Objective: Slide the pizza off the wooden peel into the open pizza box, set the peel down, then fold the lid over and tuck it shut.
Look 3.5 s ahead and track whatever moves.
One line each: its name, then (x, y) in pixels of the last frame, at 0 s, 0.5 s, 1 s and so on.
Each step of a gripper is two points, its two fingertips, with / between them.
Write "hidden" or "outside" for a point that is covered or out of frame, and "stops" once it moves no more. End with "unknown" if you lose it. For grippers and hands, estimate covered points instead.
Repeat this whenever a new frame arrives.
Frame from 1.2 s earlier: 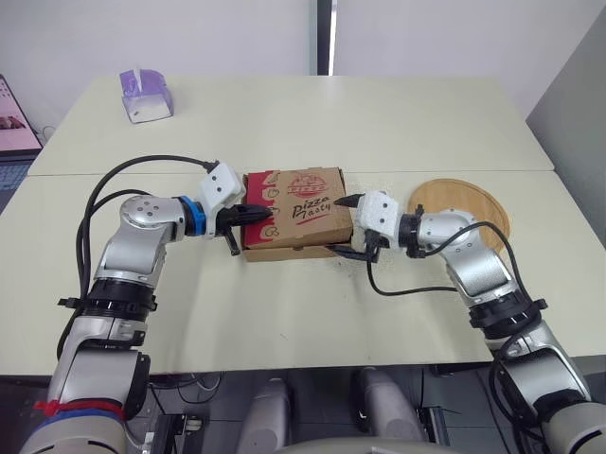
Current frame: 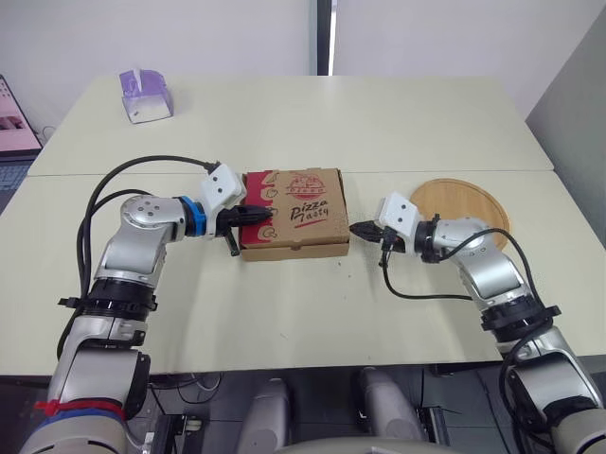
cardboard pizza box: (294, 215) (295, 215) (295, 216) (302, 223) (313, 234) (324, 244) (328, 250) (329, 251)
left gripper: (272, 212)/(272, 215) (271, 214)/(271, 217) (269, 216)/(269, 219) (270, 224)/(270, 227) (272, 236)/(272, 239) (275, 248)/(275, 251) (274, 258)/(274, 262) (252, 246)/(255, 254)
right gripper: (349, 226)/(349, 229) (344, 222)/(343, 224) (338, 217)/(338, 219) (346, 225)/(345, 227) (361, 240)/(360, 243) (377, 255)/(376, 259) (382, 260)/(381, 264) (405, 242)/(402, 254)

